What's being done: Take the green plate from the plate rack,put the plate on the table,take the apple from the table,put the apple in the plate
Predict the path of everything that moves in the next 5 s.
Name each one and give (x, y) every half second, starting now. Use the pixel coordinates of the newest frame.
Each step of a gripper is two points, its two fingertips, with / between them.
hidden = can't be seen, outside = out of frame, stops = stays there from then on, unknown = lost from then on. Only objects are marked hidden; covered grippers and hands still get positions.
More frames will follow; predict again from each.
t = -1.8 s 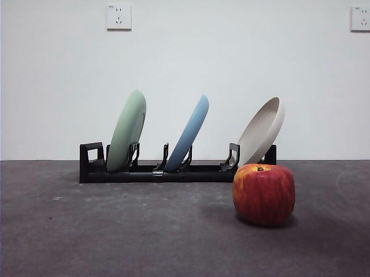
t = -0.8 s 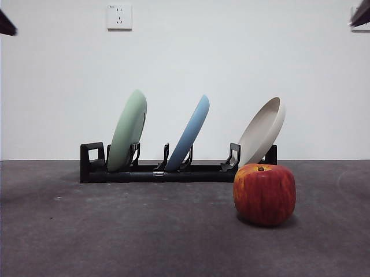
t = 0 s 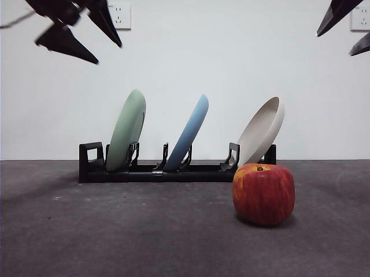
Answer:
green plate: (127, 131) (127, 131) (128, 126) (126, 94) (83, 11) (66, 34) (122, 151) (128, 183) (132, 202) stops
left gripper: (98, 63)/(121, 47) (122, 100)/(144, 89) (132, 93)/(143, 88) (139, 88)/(142, 88) outside outside (159, 131)/(165, 129) (164, 98)/(185, 101) (168, 78)/(197, 84) outside outside
right gripper: (317, 36)/(350, 55) (318, 36)/(350, 55) (318, 37)/(350, 55) (319, 38)/(351, 56) (318, 38)/(351, 57) (318, 38)/(351, 57) (318, 38)/(351, 57) (301, 34)/(346, 62) (264, 63)/(316, 86) (229, 140)/(283, 142) (235, 190)/(290, 182)

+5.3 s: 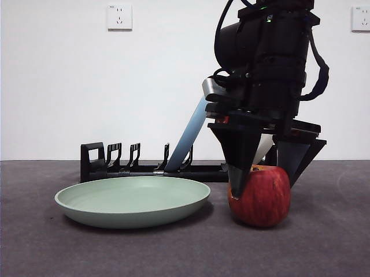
red apple: (259, 196) (193, 96) (148, 157) (139, 180) (134, 182) stops
left gripper: outside outside outside outside outside outside outside outside outside (83, 73)/(88, 67) (71, 76)/(76, 70)
right gripper: (236, 199)/(287, 189) (173, 94)/(216, 99) (126, 158)/(173, 158) (116, 183)/(164, 178) (107, 185)/(166, 184) (117, 93)/(176, 105) (188, 0)/(234, 5) outside outside (309, 97)/(312, 102) (310, 96)/(312, 102)

